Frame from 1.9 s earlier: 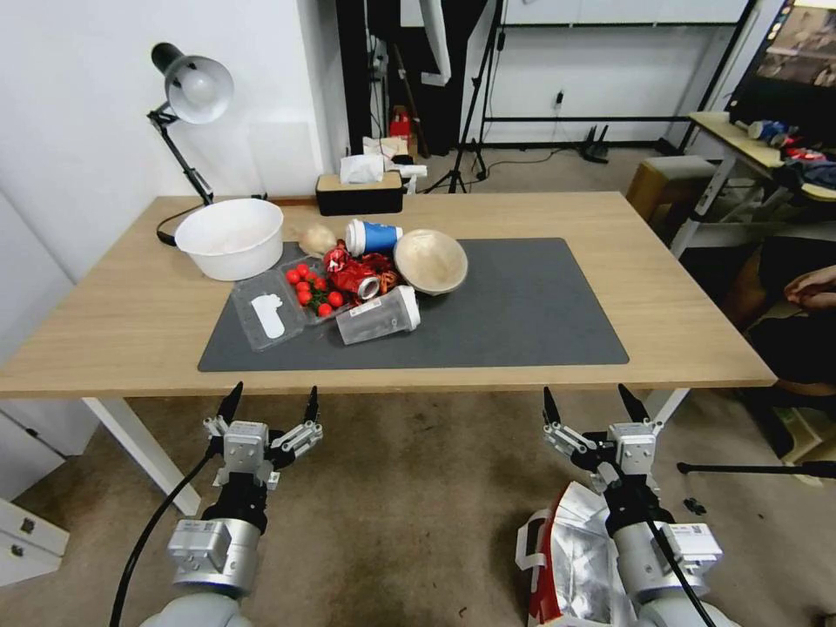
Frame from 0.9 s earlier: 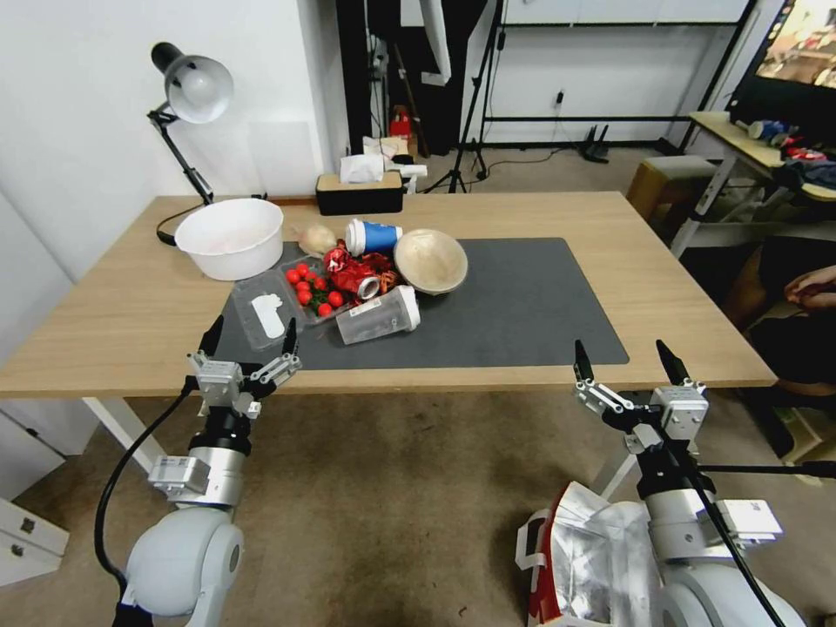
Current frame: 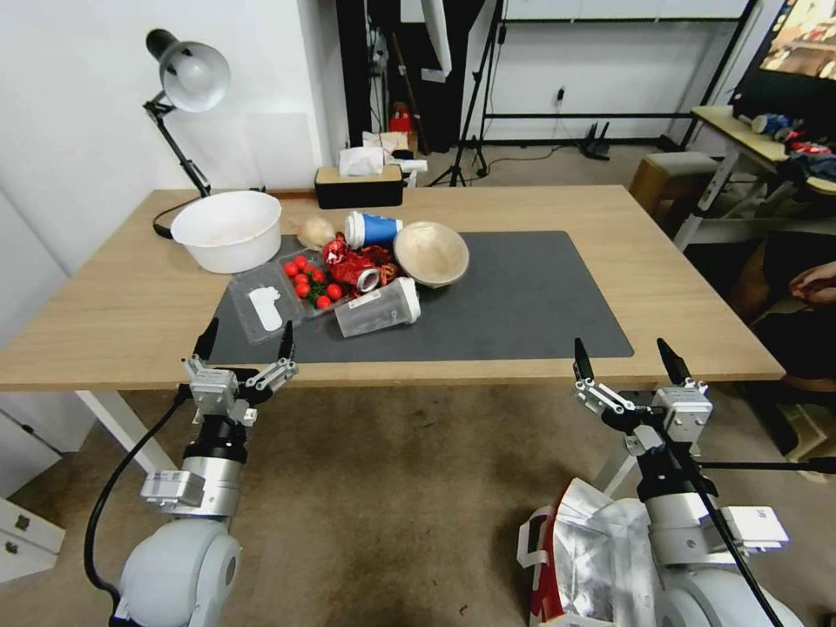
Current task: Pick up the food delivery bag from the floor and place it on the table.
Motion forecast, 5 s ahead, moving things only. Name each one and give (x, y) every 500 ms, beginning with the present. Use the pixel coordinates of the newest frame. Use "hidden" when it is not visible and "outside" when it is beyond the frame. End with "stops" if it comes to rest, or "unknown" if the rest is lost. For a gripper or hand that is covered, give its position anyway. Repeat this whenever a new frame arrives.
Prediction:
red and white delivery bag: (598, 570) (602, 566) (604, 563) (607, 560) (609, 557) (612, 555) (615, 552) (619, 550) (623, 548) (627, 546) (631, 543)

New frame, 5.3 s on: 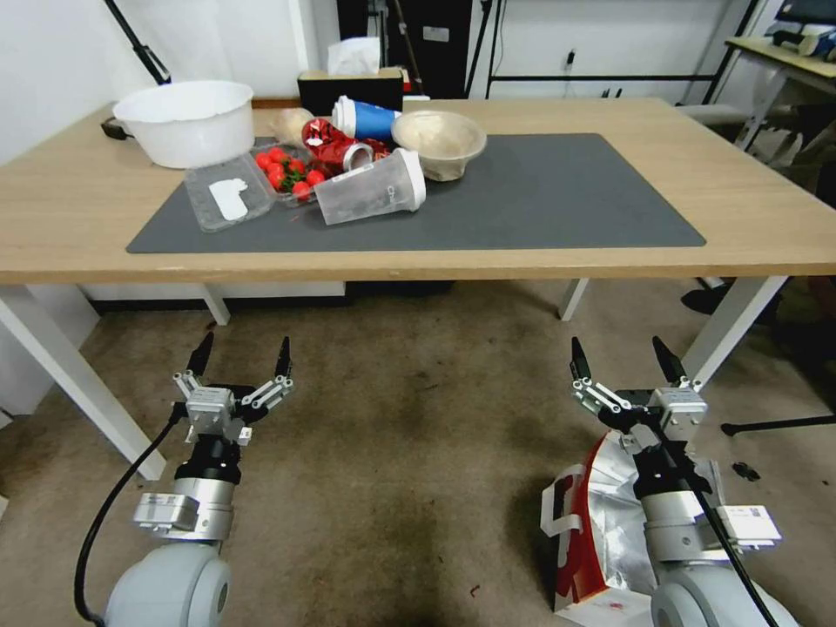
red and white delivery bag: (634, 542) (640, 539) (647, 537) (653, 534) (661, 532) (669, 530) stops
robot's right gripper: (620, 352) (621, 351) (620, 350) (627, 343) (625, 341) (622, 342) (622, 343) (631, 343) (669, 352) (752, 377) (790, 391)

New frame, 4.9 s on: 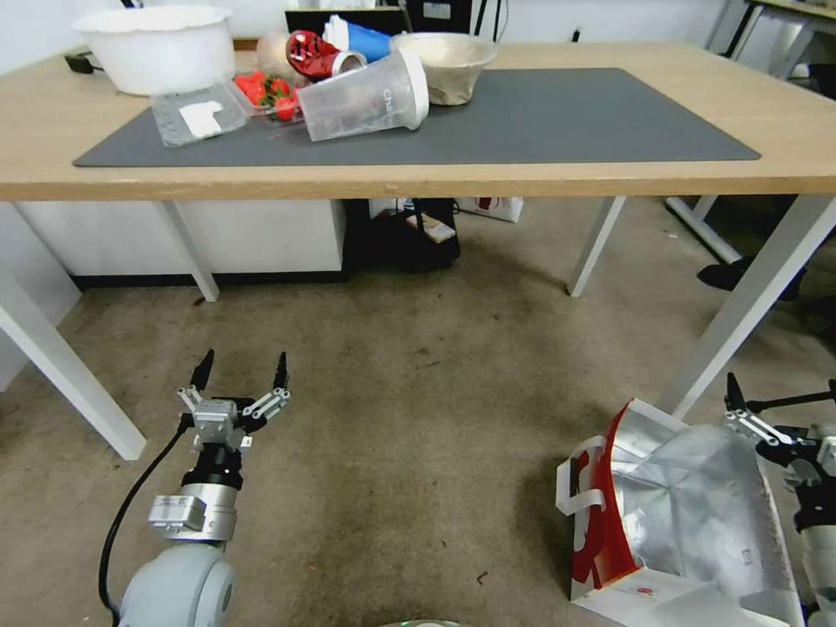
red and white delivery bag: (673, 528) (673, 528) (673, 528) (673, 528) (673, 528) (673, 528) (673, 528) (671, 525) (649, 516) (614, 516) (589, 509)
robot's right gripper: (786, 391) (807, 407) (804, 427) (784, 441) (765, 450) (747, 450) (746, 453) (740, 453) (709, 430) (669, 404) (627, 385)

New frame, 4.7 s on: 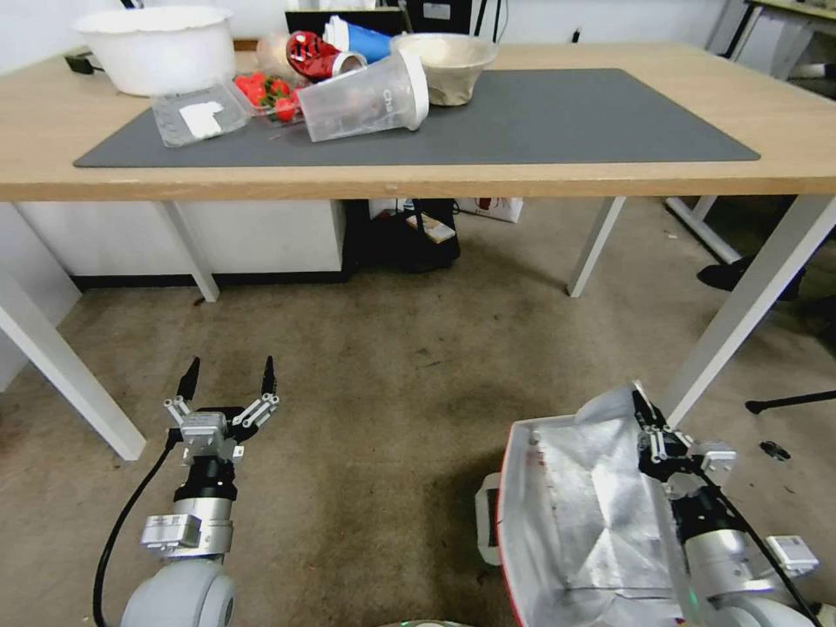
red and white delivery bag: (597, 519) (583, 503) (562, 490) (545, 483) (534, 479) (537, 475) (538, 484) (534, 493) (531, 499) (528, 504) (528, 507)
robot's right gripper: (643, 406) (619, 374) (608, 354) (607, 342) (630, 332) (652, 323) (647, 333) (637, 344) (635, 347) (627, 353) (629, 357)

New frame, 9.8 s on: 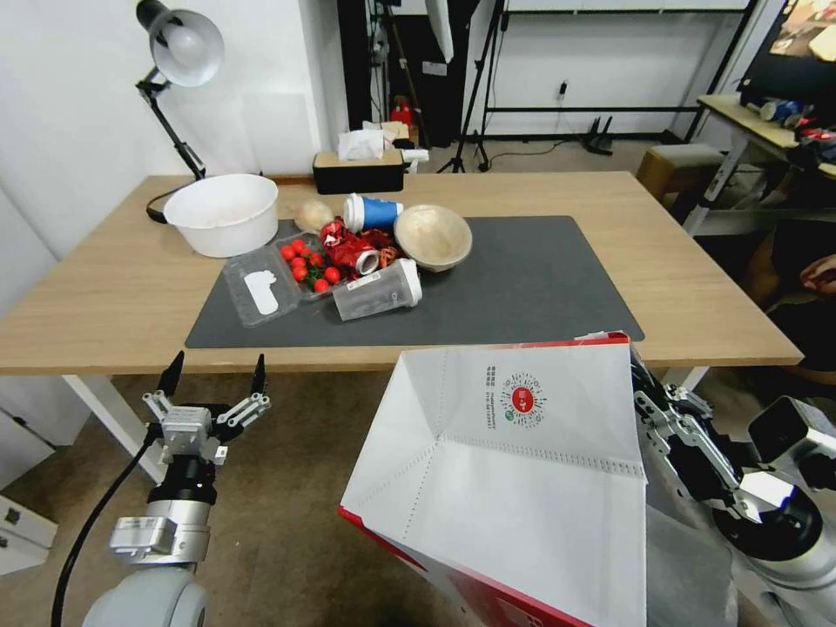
red and white delivery bag: (528, 517) (529, 518) (536, 504) (565, 432) (594, 359) (620, 281) (664, 242) (664, 237) (664, 232) (657, 226) (653, 221)
robot's right gripper: (627, 373) (628, 374) (636, 368) (681, 308) (735, 187) (787, 109) outside (813, 99) (815, 103) (813, 107) (798, 115)

